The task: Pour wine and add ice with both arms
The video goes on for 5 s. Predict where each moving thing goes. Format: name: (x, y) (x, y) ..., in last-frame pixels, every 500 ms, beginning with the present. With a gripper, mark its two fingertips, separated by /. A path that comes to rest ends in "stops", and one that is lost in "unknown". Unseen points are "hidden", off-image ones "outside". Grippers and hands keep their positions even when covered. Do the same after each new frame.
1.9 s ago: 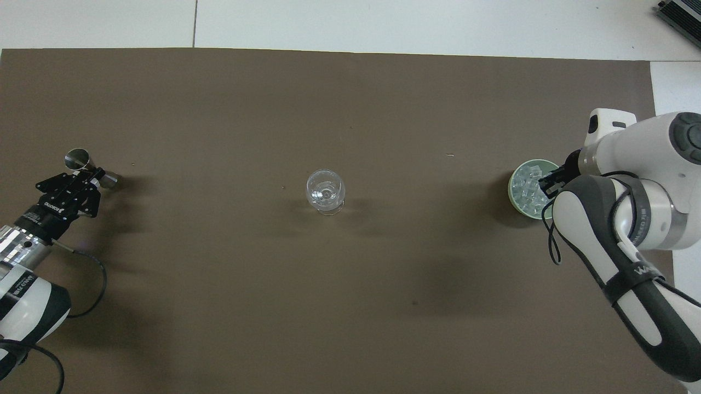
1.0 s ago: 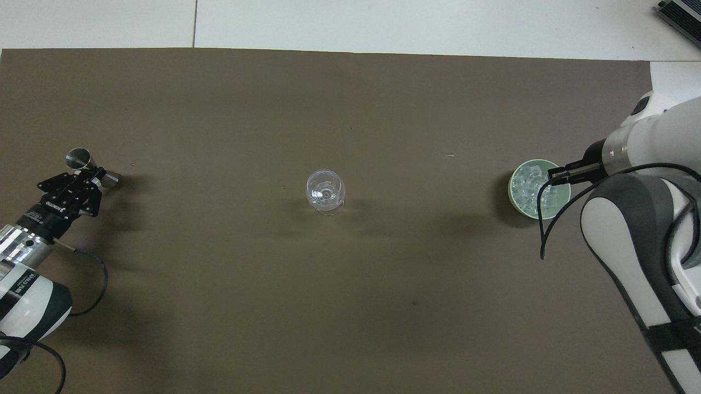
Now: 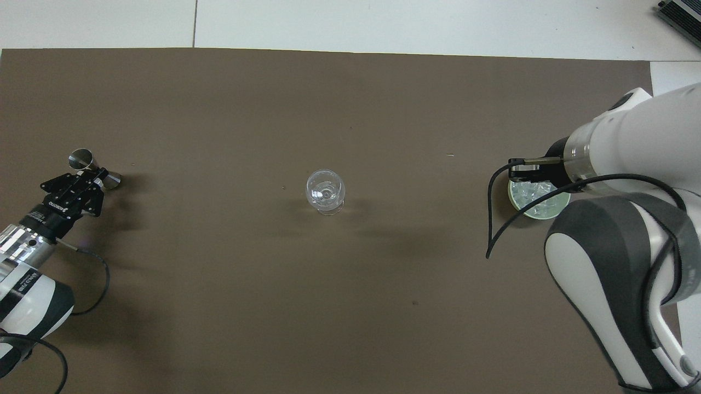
robot's right gripper: (530, 175)/(517, 175) (505, 171)/(491, 170) (469, 157)/(455, 155) (418, 156)/(404, 153) (369, 162)/(356, 159) (348, 173)/(335, 170) (345, 176)/(333, 173) (333, 180)/(320, 177) (328, 177)/(316, 175) stops

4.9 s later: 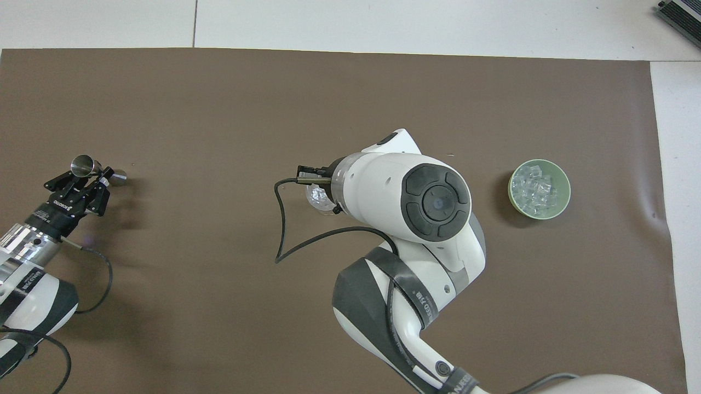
robot's left gripper: (97, 162)/(109, 168) (94, 161)/(111, 169) (86, 160)/(113, 173) (81, 158)/(115, 175) (68, 152)/(104, 170) (53, 144)/(93, 162) (52, 125)/(97, 151) (48, 104)/(91, 143) (65, 97)/(88, 145) (76, 113)/(63, 157) (97, 139)/(54, 168)
robot's right gripper: (331, 176)/(315, 174) (344, 178)/(303, 172) (374, 160)/(326, 153) (447, 156)/(396, 145) (550, 156)/(493, 145) (625, 161)/(564, 153) (696, 178)/(630, 169) outside/(643, 174) outside/(648, 182) outside/(639, 195) (695, 199)/(631, 196)

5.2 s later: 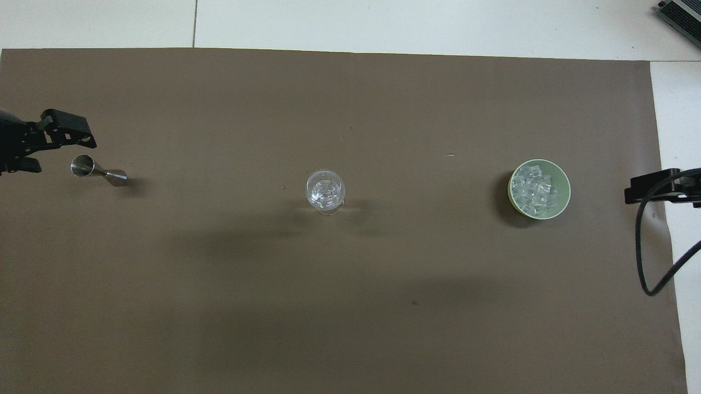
robot's left gripper: (89, 141)/(37, 164) (80, 136)/(25, 158) (72, 133)/(16, 155) (69, 132)/(12, 154) (57, 141)/outside (60, 161)/outside (68, 167)/(4, 171) (72, 172)/(9, 176) (69, 176)/(7, 178) (69, 177)/(7, 177) (74, 177)/(13, 176)

